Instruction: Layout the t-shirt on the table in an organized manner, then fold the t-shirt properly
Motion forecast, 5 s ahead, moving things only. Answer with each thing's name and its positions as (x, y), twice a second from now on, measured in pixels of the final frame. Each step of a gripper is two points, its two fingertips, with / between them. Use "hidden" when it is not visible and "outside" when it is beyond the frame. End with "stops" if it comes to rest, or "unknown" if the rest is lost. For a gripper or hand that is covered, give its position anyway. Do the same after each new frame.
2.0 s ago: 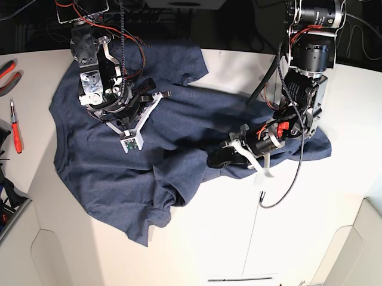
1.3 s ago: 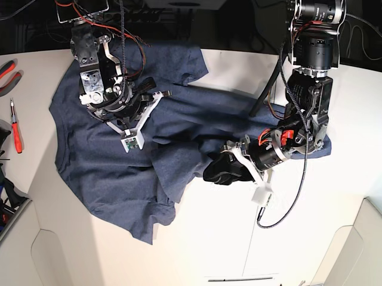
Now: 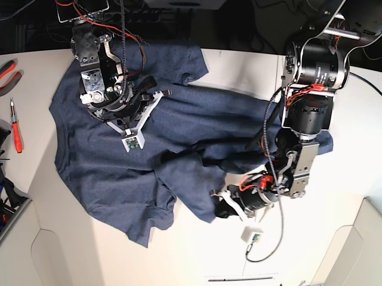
blue t-shirt: (158, 132) (170, 142) (173, 145) (170, 140) (170, 140) (170, 140) (170, 140) (170, 140) (173, 140) (179, 141) (187, 140)
robot's left gripper: (214, 208)/(214, 208) (271, 240)/(271, 240) (265, 251)/(264, 251) (308, 224)/(297, 221) (290, 181)/(289, 181) (302, 135)/(302, 135) (331, 134)/(331, 134) (309, 148)/(309, 148) (289, 129)/(289, 129) (313, 130)/(313, 130) (330, 122)/(330, 122)
robot's right gripper: (138, 102)/(138, 102) (137, 102)/(136, 102) (137, 102)/(136, 103) (132, 113)/(132, 113) (136, 170)/(136, 170) (134, 147)/(134, 147) (135, 146)/(134, 146) (133, 147)/(133, 147) (134, 147)/(134, 147) (127, 144)/(127, 144) (98, 140)/(98, 140)

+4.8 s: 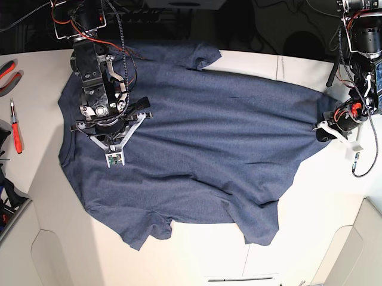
blue t-shirt: (181, 142) (196, 138) (204, 136) (203, 136) (198, 135) (187, 133) (176, 130) (171, 129) (171, 129) (169, 128) (168, 126)
robot's left gripper: (318, 129)/(317, 129) (330, 106)/(330, 106) (324, 140)/(324, 140) (314, 210)/(307, 211) (304, 208)/(296, 209) (298, 208)/(290, 208) (275, 189)/(266, 189) (267, 190)/(258, 190) (255, 192)/(254, 192) (241, 208)/(240, 208) (229, 173)/(228, 172)
robot's right gripper: (113, 140)/(113, 140) (96, 135)/(96, 135) (128, 166)/(127, 166) (156, 136)/(155, 137) (137, 114)/(136, 115) (114, 107)/(113, 107) (116, 115)/(116, 115) (116, 115)/(116, 115) (116, 115)/(116, 115) (119, 115)/(119, 115) (121, 117)/(120, 117)

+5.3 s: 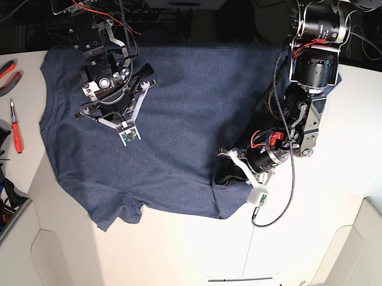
robot's left gripper: (217, 178)/(216, 177) (208, 182)/(204, 180) (244, 196)/(242, 195) (242, 188)/(233, 185) (255, 191)/(255, 191) (244, 202)/(244, 202) (246, 194)/(246, 194) (285, 222)/(284, 222) (267, 202)/(259, 198) (233, 188)/(224, 184) (237, 202)/(228, 198)

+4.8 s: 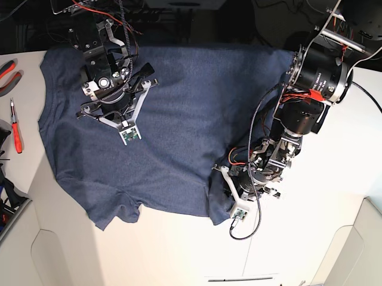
blue t-shirt: (164, 125) (164, 125) (162, 124) (162, 124) (162, 123) (162, 123) (162, 123) (167, 126) (172, 129) (183, 133) (202, 136)
robot's left gripper: (233, 194)/(224, 189) (236, 203)/(227, 199) (215, 209)/(206, 207) (205, 200)/(195, 196) (227, 219)/(215, 216) (233, 205)/(221, 201) (233, 191)/(221, 188) (221, 190)/(213, 188) (236, 198)/(235, 198) (287, 224)/(287, 224) (314, 233)/(302, 230)

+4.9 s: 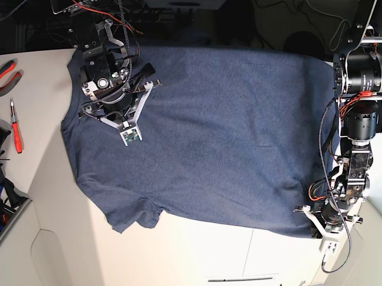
robot's left gripper: (314, 233)/(309, 232) (322, 230)/(310, 228) (328, 178)/(328, 178) (327, 155)/(327, 155) (331, 143)/(331, 143) (333, 147)/(332, 147) (330, 159)/(322, 159) (311, 173)/(310, 173) (307, 147)/(306, 147) (302, 137)/(301, 137) (292, 158)/(292, 158)
robot's right gripper: (126, 117)/(126, 117) (124, 120)/(124, 120) (93, 146)/(93, 146) (124, 163)/(123, 163) (127, 151)/(127, 151) (117, 163)/(117, 163) (106, 210)/(95, 211) (73, 141)/(72, 141) (92, 121)/(92, 121) (95, 115)/(95, 115) (97, 142)/(97, 142)

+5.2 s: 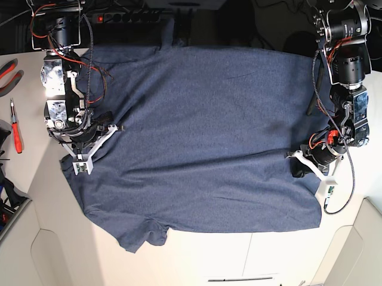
blue t-shirt: (202, 139) (202, 139) (203, 139) (202, 139) (202, 140) (201, 142) (199, 148) (201, 149) (202, 150) stops
robot's left gripper: (292, 171)/(291, 171) (304, 178)/(303, 178) (304, 144)/(304, 144) (303, 162)/(303, 162) (321, 148)/(321, 148) (296, 143)/(295, 143) (295, 160)/(295, 160) (302, 155)/(302, 154) (314, 150)/(313, 149) (316, 174)/(306, 176) (331, 173)/(322, 177)
robot's right gripper: (99, 143)/(99, 143) (99, 143)/(99, 143) (99, 143)/(99, 143) (99, 144)/(99, 144) (99, 144)/(99, 144) (99, 144)/(99, 144) (99, 165)/(99, 165) (94, 175)/(93, 175) (88, 177)/(88, 177) (62, 208)/(51, 206) (48, 160)/(40, 159)

